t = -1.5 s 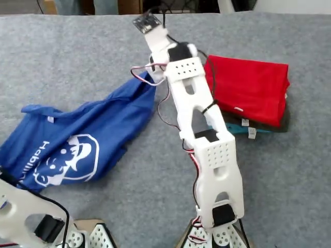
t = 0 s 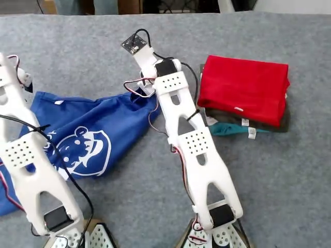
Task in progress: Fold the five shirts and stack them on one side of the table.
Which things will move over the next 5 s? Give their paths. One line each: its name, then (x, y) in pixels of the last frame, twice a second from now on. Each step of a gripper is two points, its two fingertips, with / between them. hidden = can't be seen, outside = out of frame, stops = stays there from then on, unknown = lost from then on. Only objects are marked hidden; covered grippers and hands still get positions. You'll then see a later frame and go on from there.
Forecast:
blue printed T-shirt: (73, 138) (73, 138) (73, 138) (73, 138) (73, 135) (70, 119) (71, 94) (96, 107) (125, 132) (128, 127) (125, 128)
left gripper: (32, 94)/(20, 96) (37, 94)/(25, 98) (41, 94)/(31, 99) (42, 95)/(36, 99) (33, 91)/(30, 93) (25, 87)/(22, 88) outside outside outside outside (1, 165)/(0, 168)
right gripper: (143, 96)/(146, 94) (143, 96)/(146, 94) (143, 96)/(146, 94) (143, 96)/(146, 94) (143, 84)/(146, 82) (138, 52)/(143, 49) (145, 18)/(152, 13) (177, 20)/(186, 11) (200, 30)/(207, 16) (210, 20)/(216, 4) (203, 19)/(210, 5)

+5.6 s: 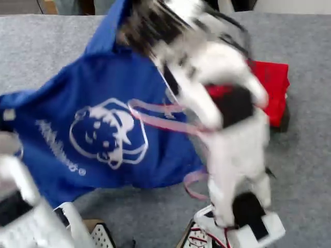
blue printed T-shirt: (102, 119) (99, 103) (98, 93) (105, 108) (111, 114) (111, 115) (112, 117) (110, 118) (109, 118) (109, 121) (109, 121)
left gripper: (2, 113)/(0, 115) (4, 79)/(1, 81) (8, 59)/(6, 61) (25, 93)/(23, 94) (41, 125)/(39, 127) (47, 135)/(44, 137) (53, 146)/(50, 147) (49, 150)/(46, 151) (47, 153)/(42, 154) (36, 147)/(25, 149) (36, 125)/(22, 128)
right gripper: (127, 2)/(133, 0) (120, 1)/(125, 0) (120, 8)/(124, 7) (144, 45)/(148, 43) (149, 81)/(152, 79) (158, 100)/(161, 98) (167, 119)/(170, 117) (172, 123)/(175, 121) (170, 126)/(174, 124) (174, 118)/(183, 114) (165, 96)/(175, 91)

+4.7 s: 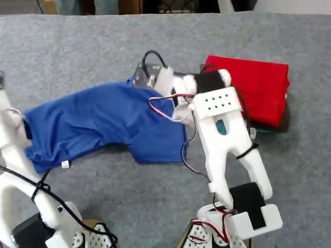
left gripper: (32, 145)/(19, 147) (38, 112)/(25, 115) (42, 111)/(32, 115) (37, 106)/(27, 111) (27, 100)/(17, 104) (32, 107)/(22, 112) (32, 115)/(22, 119) (32, 123)/(22, 126) (35, 131)/(25, 134) (41, 138)/(30, 142) (39, 128)/(28, 132)
right gripper: (176, 115)/(186, 110) (157, 84)/(168, 79) (154, 92)/(164, 87) (158, 86)/(168, 81) (154, 72)/(164, 67) (164, 78)/(175, 73) (162, 87)/(172, 83) (159, 97)/(170, 93) (165, 100)/(175, 97) (176, 99)/(185, 96) (169, 96)/(179, 93)

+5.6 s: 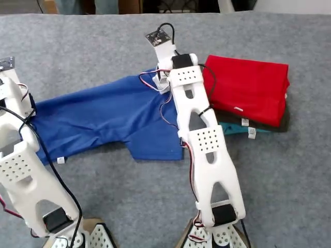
blue printed T-shirt: (108, 118) (108, 118) (108, 118) (108, 118) (107, 118) (105, 118) (102, 117) (95, 115) stops
left gripper: (36, 116)/(26, 120) (28, 115)/(18, 119) (40, 143)/(28, 145) (40, 139)/(28, 141) stops
right gripper: (160, 93)/(171, 89) (149, 89)/(159, 84) (148, 123)/(156, 116) (154, 150)/(164, 142) (156, 152)/(164, 145) (157, 147)/(162, 143) (153, 135)/(156, 132) (141, 109)/(144, 106) (136, 105)/(140, 101) (133, 105)/(139, 101) (130, 105)/(137, 100)

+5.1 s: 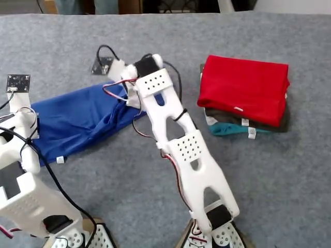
blue printed T-shirt: (94, 115) (94, 115) (94, 115) (94, 115) (94, 115) (94, 115) (94, 115) (94, 115) (77, 119) (60, 123) (71, 117)
left gripper: (40, 138)/(28, 141) (40, 138)/(28, 141) (40, 138)/(28, 141) (39, 138)/(28, 140) (36, 136)/(24, 139) (34, 134)/(21, 137) (27, 135)/(11, 141) (34, 138)/(17, 144) outside outside (35, 106)/(32, 108)
right gripper: (129, 105)/(137, 100) (113, 107)/(121, 100) (109, 108)/(117, 101) (118, 98)/(126, 92) (123, 91)/(131, 85) (127, 85)/(137, 79) (140, 87)/(150, 81) (148, 101)/(158, 96) (149, 92)/(160, 86) (151, 83)/(161, 76) (173, 67)/(184, 62)

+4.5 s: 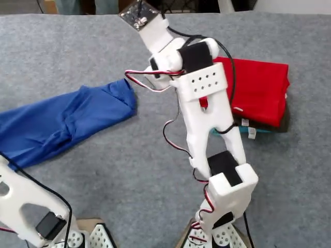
blue printed T-shirt: (60, 123) (71, 117) (90, 110) (97, 109) stops
left gripper: outside (35, 106)/(32, 108) (105, 98)/(102, 98) (127, 94)/(124, 94) (110, 89)/(103, 89) (19, 87)/(7, 91) (11, 119)/(1, 124) (21, 119)/(10, 123) (25, 120)/(13, 124) stops
right gripper: (151, 83)/(161, 76) (173, 67)/(184, 62) (212, 58)/(223, 55) (214, 60)/(226, 57) (197, 65)/(208, 61) (126, 93)/(136, 86) (103, 107)/(113, 99) (99, 107)/(108, 99) (111, 110)/(119, 103) (114, 112)/(122, 105) (106, 112)/(114, 104)

